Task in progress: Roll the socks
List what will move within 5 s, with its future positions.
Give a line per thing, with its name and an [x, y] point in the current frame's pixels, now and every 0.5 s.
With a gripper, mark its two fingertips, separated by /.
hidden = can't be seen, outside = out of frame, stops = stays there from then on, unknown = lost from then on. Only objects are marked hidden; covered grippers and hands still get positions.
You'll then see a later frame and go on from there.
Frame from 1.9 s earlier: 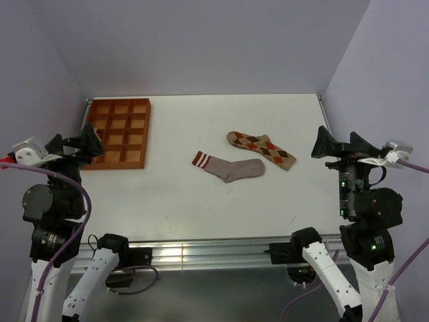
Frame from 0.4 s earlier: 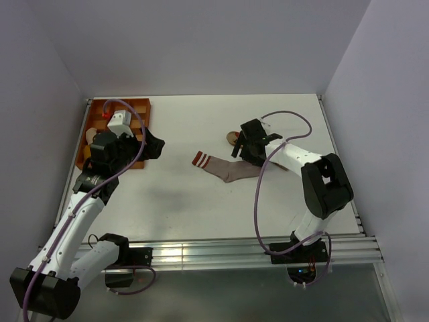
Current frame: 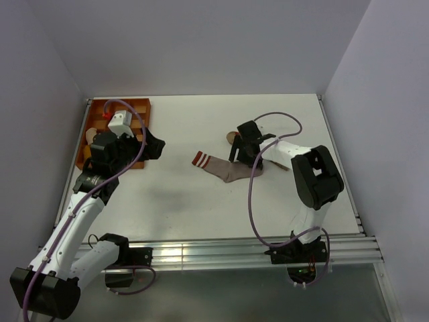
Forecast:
taupe sock with red-and-white striped cuff: [229, 168] [226, 166] [226, 166] [226, 166] [226, 166] [226, 166] [226, 167] [226, 169] [228, 175] [230, 181] [225, 176]
robot's left gripper: [143, 143]/[163, 142] [142, 143]/[163, 142] [127, 140]/[150, 137] [119, 142]/[142, 137] stops
robot's right gripper: [233, 161]/[249, 166] [226, 147]/[243, 147] [189, 142]/[204, 140] [182, 164]/[196, 159] [186, 193]/[199, 186] [175, 158]/[190, 153] [179, 160]/[194, 156] [181, 172]/[195, 167] [195, 203]/[207, 192] [225, 157]/[241, 155] [218, 159]/[233, 158]

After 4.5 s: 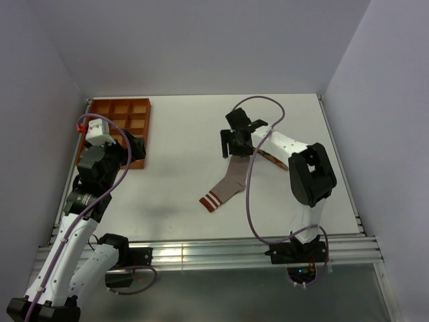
taupe sock with red-and-white striped cuff: [231, 181] [224, 175] [218, 169] [215, 164] [214, 162] [214, 162] [214, 162] [214, 162] [208, 163] [204, 164] [204, 164]
robot's left gripper: [119, 143]/[142, 138] [119, 143]/[143, 138] [120, 144]/[143, 138] [120, 144]/[143, 138] [122, 144]/[144, 139] [123, 144]/[146, 139] [124, 144]/[147, 139] [124, 144]/[147, 139] [125, 145]/[147, 140] [136, 158]/[155, 150] [158, 183]/[171, 174]
robot's right gripper: [225, 157]/[241, 156] [217, 158]/[231, 157] [195, 152]/[209, 148] [189, 139]/[203, 134] [204, 159]/[219, 151] [206, 192]/[214, 183] [206, 194]/[213, 185] [209, 196]/[213, 189] [198, 190]/[200, 188] [190, 192]/[190, 192] [189, 192]/[190, 191]

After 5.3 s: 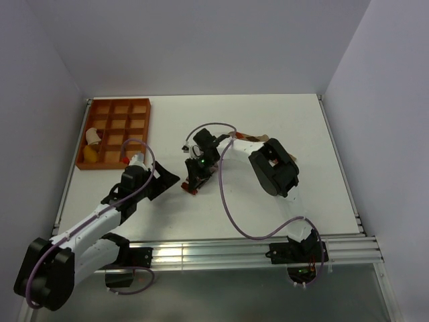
robot's left gripper: [165, 187]/[178, 178] [172, 190]/[183, 182] [176, 188]/[184, 182] [179, 186]/[184, 182] [182, 185]/[184, 184] [184, 183]/[184, 183] [184, 183]/[184, 183] [183, 183]/[183, 183] [183, 184]/[183, 184] [183, 184]/[183, 184] [178, 185]/[184, 180]
robot's right gripper: [190, 191]/[191, 190] [189, 191]/[191, 191] [189, 191]/[190, 191] [189, 191]/[190, 191] [188, 191]/[190, 191] [188, 187]/[194, 187] [194, 186]/[202, 182] [185, 188]/[193, 181] [187, 192]/[193, 186] [189, 194]/[192, 191] [190, 191]/[190, 191]

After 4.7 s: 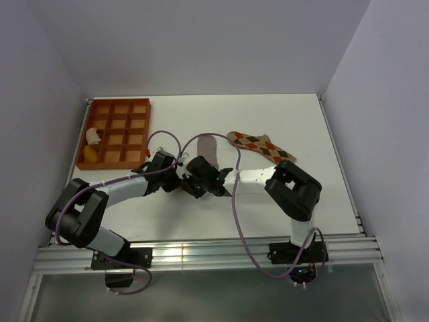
robot's left gripper: [182, 184]/[182, 184] [172, 186]/[183, 176] [173, 184]/[183, 176] [178, 183]/[185, 177] [183, 182]/[187, 178] [186, 178]/[189, 176] stops
robot's right gripper: [190, 191]/[190, 191] [193, 187]/[193, 187] [195, 186]/[195, 186] [197, 185]/[197, 185] [196, 185]/[196, 185] [196, 185]/[196, 185] [197, 183]/[198, 184] [198, 178]/[204, 175] [193, 186]/[200, 179] [189, 185]/[196, 177] [190, 187]/[196, 181]

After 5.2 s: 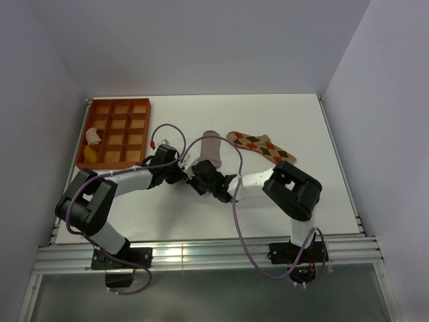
robot's left gripper: [185, 177]/[186, 176] [179, 178]/[183, 176] [173, 180]/[180, 173] [179, 180]/[186, 175] [183, 178]/[188, 174] [189, 176]/[190, 175] stops
robot's right gripper: [193, 183]/[193, 183] [192, 183]/[192, 183] [196, 182]/[196, 182] [196, 183]/[196, 183] [196, 183]/[196, 183] [196, 184]/[196, 184] [199, 179]/[208, 178] [199, 187]/[208, 180] [193, 184]/[201, 176] [191, 187]/[198, 178] [192, 184]/[195, 180]

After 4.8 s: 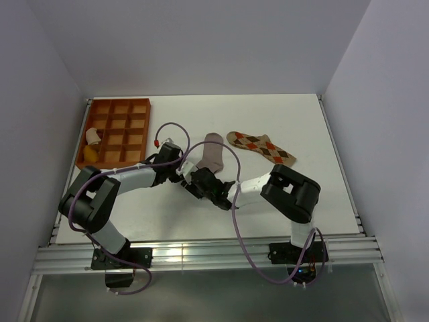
robot's left gripper: [188, 176]/[190, 175] [188, 176]/[190, 175] [178, 180]/[188, 170] [182, 176]/[191, 167] [190, 178]/[198, 171] [197, 177]/[203, 172] [201, 175]/[202, 174] [197, 173]/[198, 172] [190, 171]/[191, 170] stops
robot's right gripper: [191, 186]/[196, 179] [194, 182]/[194, 182] [197, 181]/[197, 181] [203, 178]/[203, 178] [205, 180]/[205, 180] [205, 180]/[205, 180] [206, 180]/[207, 180] [214, 169]/[220, 169] [210, 159]/[216, 159] [197, 171]/[204, 166] [193, 176]/[200, 168]

